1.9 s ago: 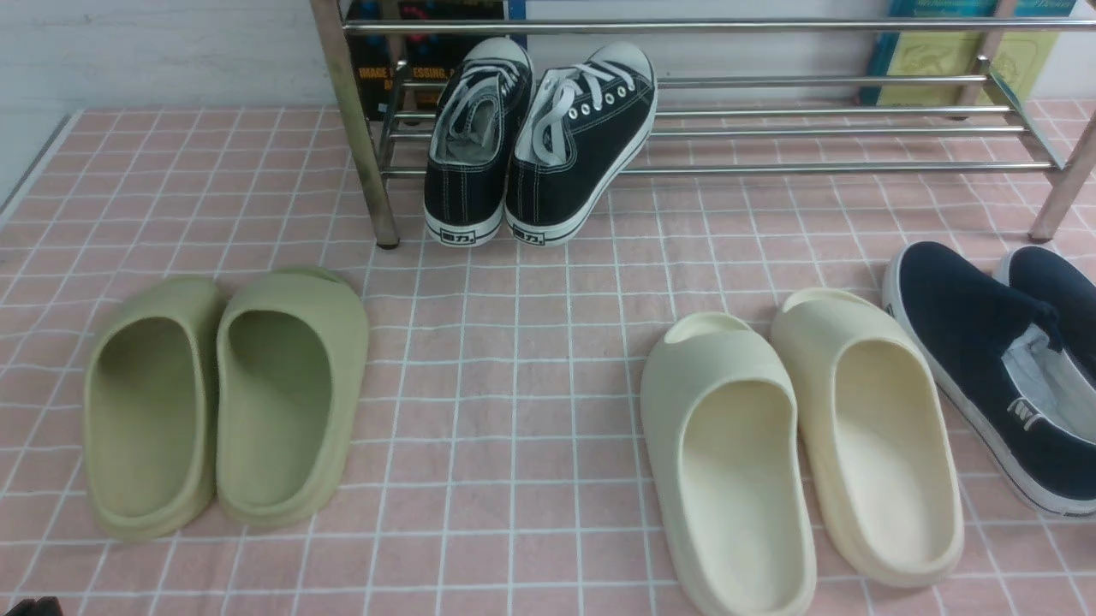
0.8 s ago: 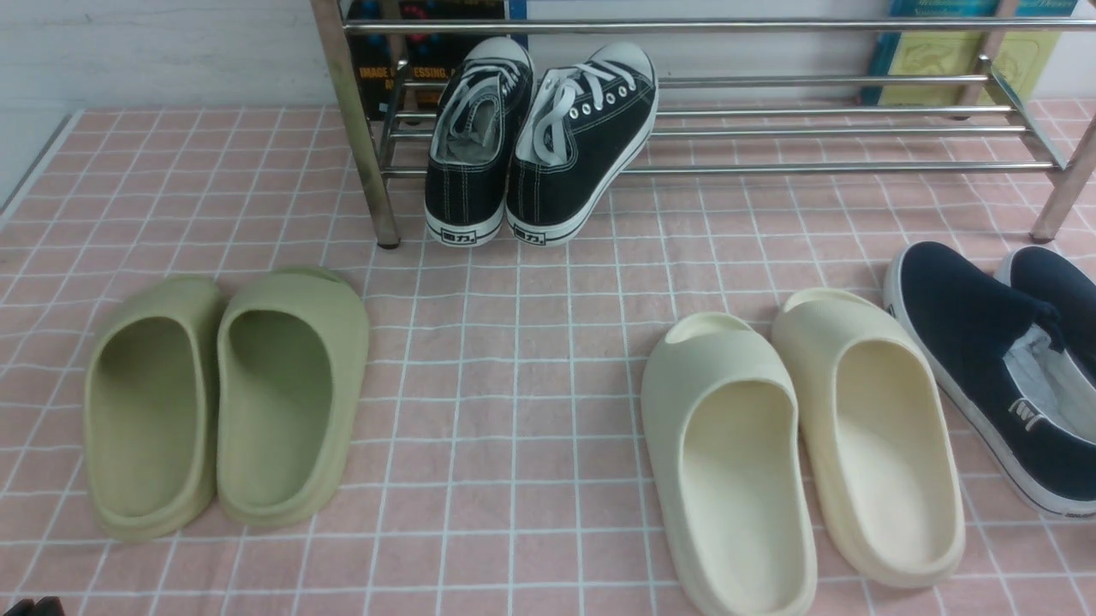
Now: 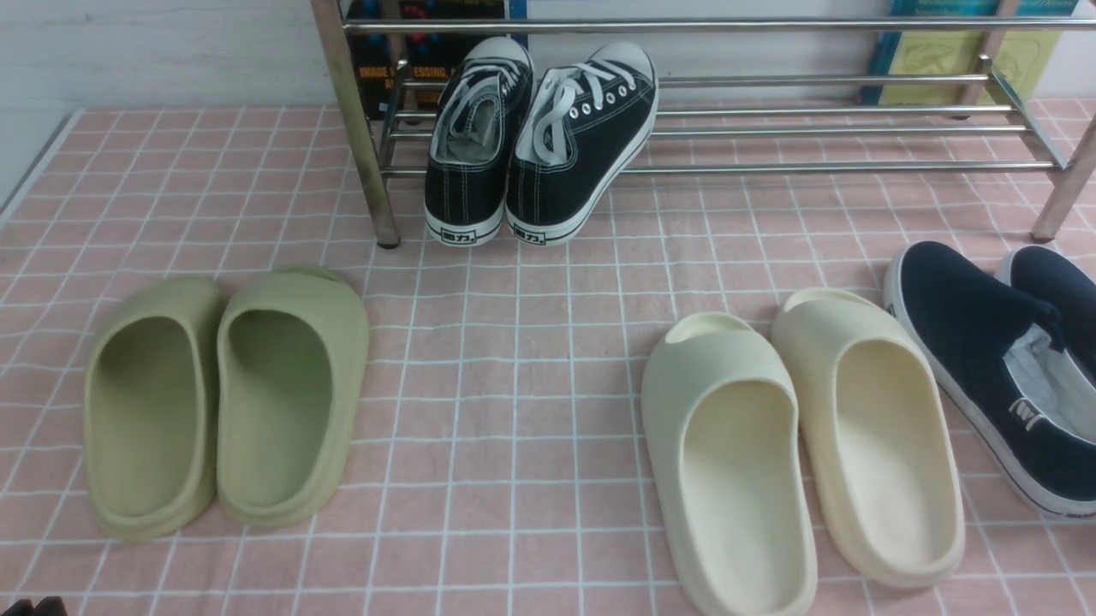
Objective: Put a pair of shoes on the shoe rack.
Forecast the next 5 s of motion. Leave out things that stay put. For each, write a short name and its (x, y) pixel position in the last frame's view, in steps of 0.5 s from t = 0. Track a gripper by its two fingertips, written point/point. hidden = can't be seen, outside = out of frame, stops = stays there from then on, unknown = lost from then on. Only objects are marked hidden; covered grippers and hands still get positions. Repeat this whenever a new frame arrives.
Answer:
navy canvas shoe: (1005, 376) (1005, 376) (1005, 376) (1007, 376) (978, 217) (890, 163) (817, 119) (801, 114) (791, 111) stops
navy canvas shoe: (1062, 337) (1062, 337) (1062, 337) (1062, 337) (1062, 337) (1062, 337) (1062, 337) (1062, 337) (1062, 337) (1063, 318) (1067, 272)
robot's right gripper: outside outside outside (988, 435)/(1014, 425) (976, 273)/(982, 271) (857, 199)/(862, 198) (796, 141)/(800, 140) (779, 115)/(795, 110) (856, 117)/(918, 96) outside (1092, 423)/outside

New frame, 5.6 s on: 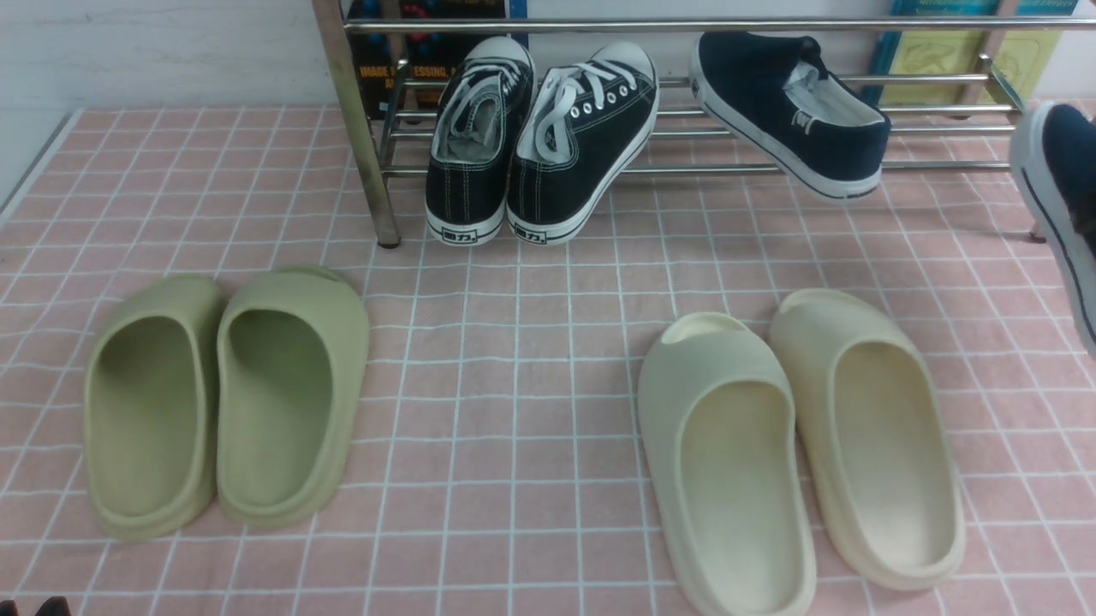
navy canvas shoe: (1072, 216) (1015, 201) (924, 131) (895, 114) (890, 113) stops
robot's right gripper: outside (1031, 195)/(1035, 195) (900, 157)/(903, 156) (879, 134)/(882, 132) (865, 121)/(885, 111) (978, 38)/(995, 33) outside outside outside outside outside

